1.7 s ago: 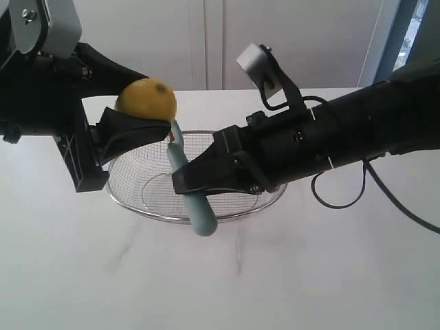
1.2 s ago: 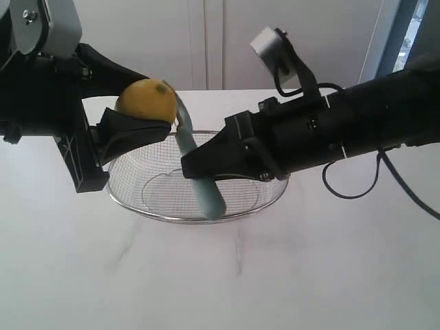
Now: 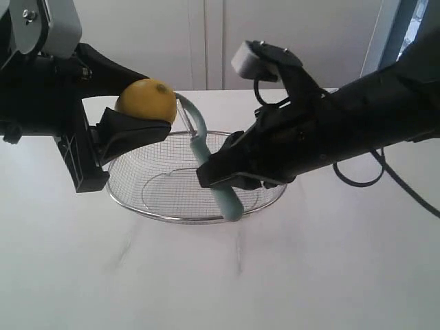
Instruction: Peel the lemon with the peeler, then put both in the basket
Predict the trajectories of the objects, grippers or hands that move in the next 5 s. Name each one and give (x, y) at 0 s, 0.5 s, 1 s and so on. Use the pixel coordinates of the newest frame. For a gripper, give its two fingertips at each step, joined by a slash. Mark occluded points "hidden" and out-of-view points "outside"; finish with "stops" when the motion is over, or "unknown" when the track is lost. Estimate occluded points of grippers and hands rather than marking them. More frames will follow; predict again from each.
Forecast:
teal peeler: (208, 159) (206, 139) (204, 128) (216, 102) (244, 58) (227, 89) (203, 131) (193, 141) (201, 130) (234, 70) (269, 10)
robot's right gripper: (201, 177)/(216, 173) (197, 159)/(213, 155) (197, 162)/(213, 159) (194, 146)/(211, 143) (233, 71)/(252, 66) (208, 144)/(226, 142) (189, 156)/(206, 155) (179, 164)/(196, 163) (191, 148)/(208, 145) (206, 107)/(224, 105) (251, 25)/(273, 22)

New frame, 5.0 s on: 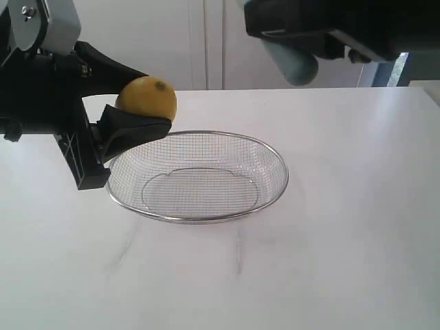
yellow lemon: (146, 103) (145, 103) (141, 101) (144, 109) (145, 112) (147, 113) (147, 113) (148, 114) (148, 114) (147, 112) (144, 119)
teal peeler: (268, 7) (276, 61) (290, 66) (275, 78) (262, 106) (252, 138) (238, 157) (236, 176) (226, 184) (221, 186) (221, 186)
robot's left gripper: (144, 82)/(170, 126) (144, 83)/(169, 126) (138, 78)/(164, 122) (144, 93)/(169, 133) (142, 92)/(168, 131) (144, 96)/(170, 133) (144, 97)/(171, 133) (145, 98)/(171, 134) (145, 98)/(171, 135) (145, 98)/(171, 135) (127, 91)/(158, 121)
robot's right gripper: (248, 19)/(270, 17) (275, 91)/(295, 83) (286, 73)/(305, 66) (270, 96)/(287, 90) (254, 116)/(269, 109) (252, 152)/(266, 147) (230, 164)/(243, 158) (231, 187)/(244, 181) (226, 198)/(250, 187) (222, 144)/(251, 132) (322, 63)/(322, 63)

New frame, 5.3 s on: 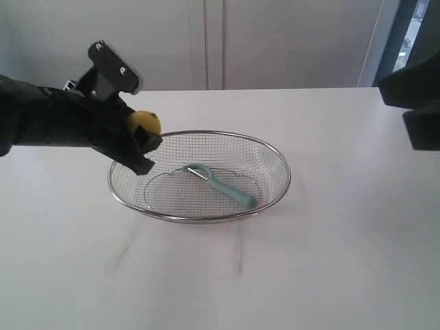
yellow lemon: (143, 127) (153, 154) (159, 168) (162, 174) (169, 175) (172, 179) stops
robot's left gripper: (134, 117)/(164, 142) (145, 154)/(169, 178) (158, 166)/(180, 189) (158, 167)/(181, 190) (157, 166)/(182, 191) (161, 157)/(187, 184) (175, 128)/(197, 148) (162, 95)/(164, 96) (156, 94)/(158, 95) (156, 94)/(158, 96) (132, 51)/(135, 53)
robot's right gripper: (382, 93)/(382, 93) (362, 110)/(363, 110) (361, 110)/(361, 110) (361, 110)/(361, 110) (362, 110)/(362, 110) (363, 109)/(363, 109) (365, 108)/(365, 108) (385, 95)/(385, 95) (402, 76)/(402, 76) stops

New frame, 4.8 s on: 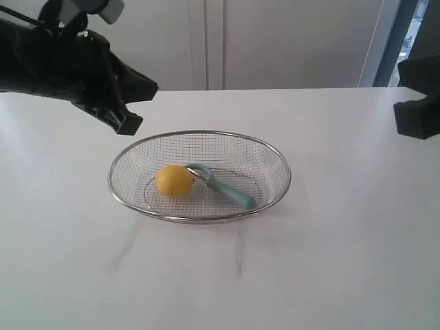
robot's left gripper: (154, 91)/(156, 93) outside outside outside outside outside outside outside outside outside outside
robot's right gripper: (403, 74)/(404, 74) (404, 73)/(404, 73) (404, 73)/(404, 73) (404, 73)/(404, 73) (404, 73)/(404, 73) (404, 73)/(404, 73) (404, 74)/(404, 74) (404, 74)/(404, 74) (404, 74)/(404, 74) (406, 74)/(406, 73) outside

